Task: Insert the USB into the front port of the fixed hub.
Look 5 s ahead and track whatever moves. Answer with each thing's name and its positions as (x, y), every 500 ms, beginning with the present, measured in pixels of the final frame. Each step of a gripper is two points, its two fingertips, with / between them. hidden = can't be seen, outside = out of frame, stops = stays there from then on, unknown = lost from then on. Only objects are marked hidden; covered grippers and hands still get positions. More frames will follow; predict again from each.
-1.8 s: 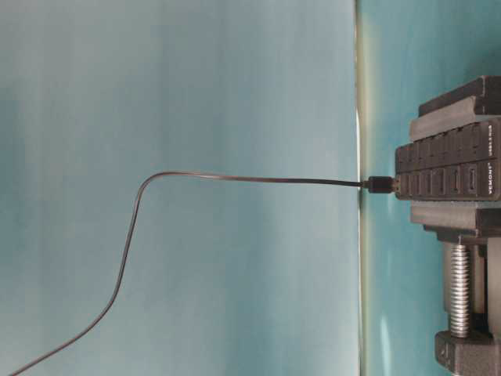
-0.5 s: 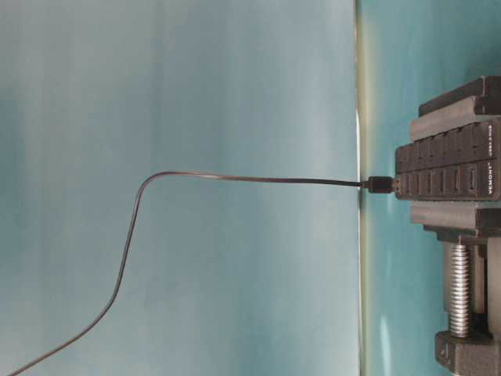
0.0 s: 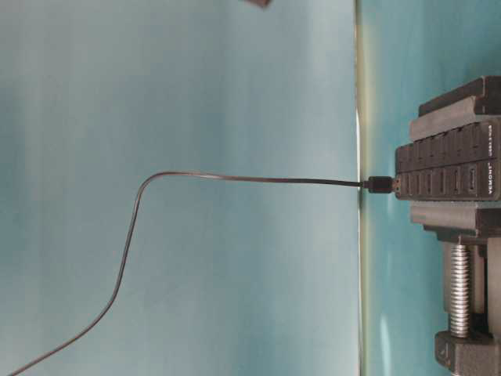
robot's right gripper: outside (279, 61)/(279, 61) (303, 118)/(303, 118) (331, 145)/(331, 145) (341, 151)/(341, 151) (339, 176)/(321, 176) (367, 179)/(334, 179) (385, 194)/(350, 192) (380, 195)/(351, 193) (368, 194)/(361, 194) (367, 194)/(362, 193)

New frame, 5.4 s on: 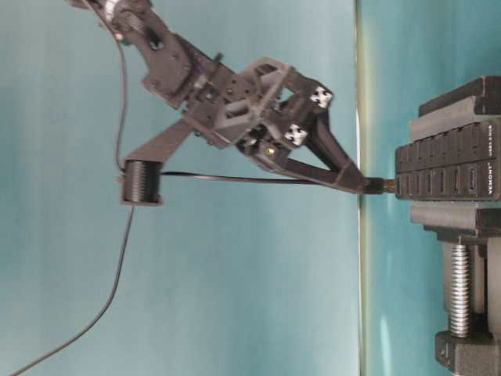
black USB cable plug: (376, 186) (355, 186) (345, 189) (336, 194) (352, 189) (372, 183) (390, 185) (410, 184) (425, 181) (440, 179) (444, 180)
robot's right gripper: (360, 194)/(355, 193) (330, 196)/(327, 196) (325, 196)/(322, 196) (311, 201)/(308, 201) (334, 190)/(331, 190) (343, 191)/(339, 191) (365, 193)/(361, 193) (380, 194)/(376, 194) (401, 186)/(396, 186) (414, 190)/(409, 190) (419, 191)/(413, 191)

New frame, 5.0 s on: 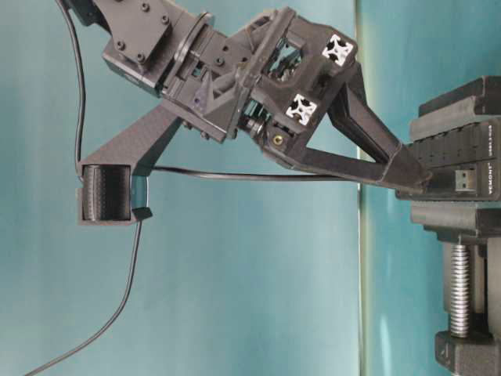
black USB cable plug: (445, 180) (446, 180) (450, 175) (454, 176) (458, 177) stops
robot's right gripper: (419, 191)/(414, 191) (423, 186)/(417, 186) (428, 177)/(422, 177) (434, 180)/(428, 180) (440, 180)/(434, 180) (455, 182)/(449, 183) (457, 181)/(451, 181) (456, 184)/(440, 185) (466, 185)/(423, 186) (463, 185)/(420, 186) (416, 170)/(382, 174)

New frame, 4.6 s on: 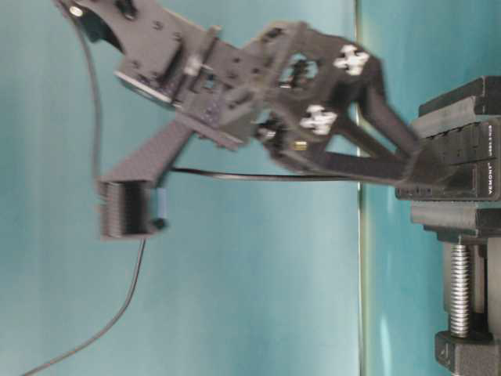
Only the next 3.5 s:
robot's right gripper: (455, 187)/(413, 188) (409, 160)/(376, 166) (358, 137)/(335, 148) (353, 87)/(331, 108) (316, 47)/(301, 77) (314, 45)/(299, 76) (317, 43)/(302, 74) (318, 43)/(303, 74)

